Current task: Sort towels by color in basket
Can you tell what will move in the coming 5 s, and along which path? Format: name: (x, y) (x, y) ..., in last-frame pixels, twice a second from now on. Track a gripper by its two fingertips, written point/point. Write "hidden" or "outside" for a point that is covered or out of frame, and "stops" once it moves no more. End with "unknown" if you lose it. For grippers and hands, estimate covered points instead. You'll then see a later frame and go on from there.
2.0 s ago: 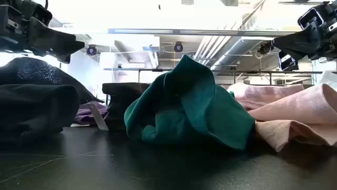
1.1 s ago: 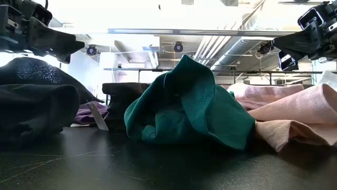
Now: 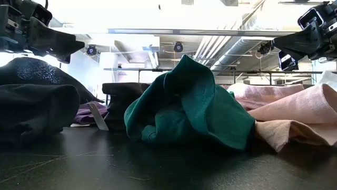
magenta towel: hidden hidden hidden hidden hidden hidden (173, 72) (184, 60) (188, 53) (187, 48) (183, 44)
left gripper: (75, 37)/(84, 44) (79, 6)/(86, 16) (121, 51)/(124, 47) (147, 91)/(142, 90) (151, 108)/(140, 106) (158, 91)/(150, 90) (164, 75)/(160, 74) (174, 56)/(171, 56) (178, 48)/(174, 49) (181, 40)/(178, 41) (184, 30)/(181, 31)
right gripper: (274, 40)/(272, 44) (274, 40)/(272, 44) (274, 40)/(272, 44) (274, 40)/(272, 44) (274, 40)/(272, 44) (273, 39)/(271, 43) (272, 38)/(270, 42) (270, 23)/(268, 27) (260, 25)/(253, 31) (239, 30)/(233, 35) (212, 36)/(208, 39)

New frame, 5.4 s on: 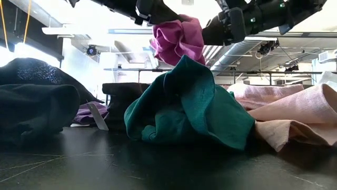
magenta towel: (179, 42) (214, 42) (249, 42) (270, 52) (260, 80) hidden hidden hidden hidden hidden hidden
left gripper: (187, 23)/(183, 24) (181, 35)/(177, 35) (175, 47)/(170, 47) (170, 59)/(165, 59) (170, 61)/(166, 61) (172, 60)/(167, 59) (173, 59)/(168, 58) (174, 56)/(169, 56) (176, 53)/(171, 53) stops
right gripper: (191, 41)/(189, 42) (223, 38)/(223, 39) (255, 35)/(257, 36) (275, 42)/(277, 43) (259, 76)/(261, 76) (252, 99)/(256, 100) (248, 78)/(254, 77) (252, 81)/(259, 80) (261, 107)/(269, 107) (265, 112)/(269, 112) (257, 65)/(260, 66)

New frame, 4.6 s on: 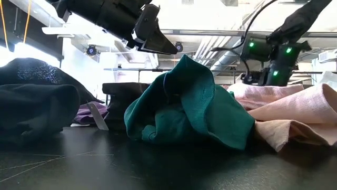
right gripper: (266, 112)/(269, 112) (255, 53)/(258, 54) (259, 67)/(262, 67) (264, 81)/(266, 81) (263, 87)/(266, 87) (247, 97)/(250, 98) (253, 112)/(255, 112) (252, 110)/(255, 110) (252, 108)/(255, 108) (252, 106)/(255, 106) (252, 105)/(254, 105)

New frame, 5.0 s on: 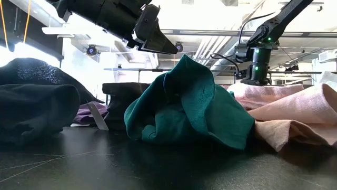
white towel: (329, 90) (329, 90) (329, 90) (329, 90) (329, 90) (329, 90) hidden hidden (273, 75) hidden hidden
right gripper: (252, 105)/(254, 105) (252, 105)/(254, 105) (251, 104)/(253, 104) (249, 84)/(252, 84) (264, 77)/(262, 76) (311, 92)/(293, 89) (322, 115)/(306, 112) (313, 113)/(309, 112) (279, 67)/(277, 67) (270, 80)/(270, 79) (261, 92)/(263, 92)

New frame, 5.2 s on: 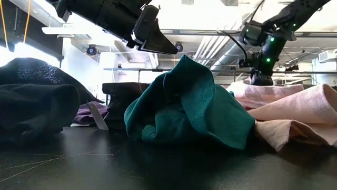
left gripper: (177, 52)/(173, 52) (180, 48)/(175, 50) (182, 47)/(176, 49) stops
right gripper: (257, 97)/(260, 97) (245, 76)/(249, 76) (243, 80)/(246, 80) (247, 99)/(250, 99) (252, 88)/(258, 87) (258, 104)/(261, 104) (255, 109)/(257, 109) (249, 109)/(252, 109) (243, 103)/(245, 104) (238, 98)/(240, 98) (242, 94)/(245, 95)

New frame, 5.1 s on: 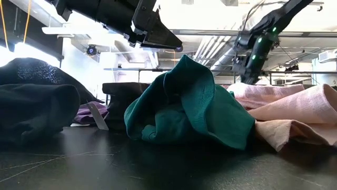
teal towel: (206, 105) (206, 105) (206, 105) (206, 105) (206, 105) (206, 105) (206, 105) (200, 97) (220, 79) (292, 64) (336, 55)
light pink towel: (264, 99) (264, 99) (264, 99) (264, 99) (264, 99) (265, 98) (265, 93) (263, 92) (261, 100) stops
left gripper: (182, 44)/(176, 47) (182, 44)/(176, 47) (182, 45)/(176, 48) (183, 41)/(177, 44) (185, 38)/(178, 41) (186, 36)/(179, 41) (185, 37)/(178, 42) (180, 42)/(173, 44) (165, 43)/(160, 43) (146, 37)/(142, 37) (135, 33)/(132, 34)
right gripper: (243, 93)/(245, 94) (261, 100)/(264, 100) (259, 103)/(261, 103) (241, 82)/(240, 79) (226, 75)/(224, 72) (212, 85)/(208, 81) (201, 101)/(196, 97) (198, 96)/(195, 94) (194, 79)/(191, 77) outside outside

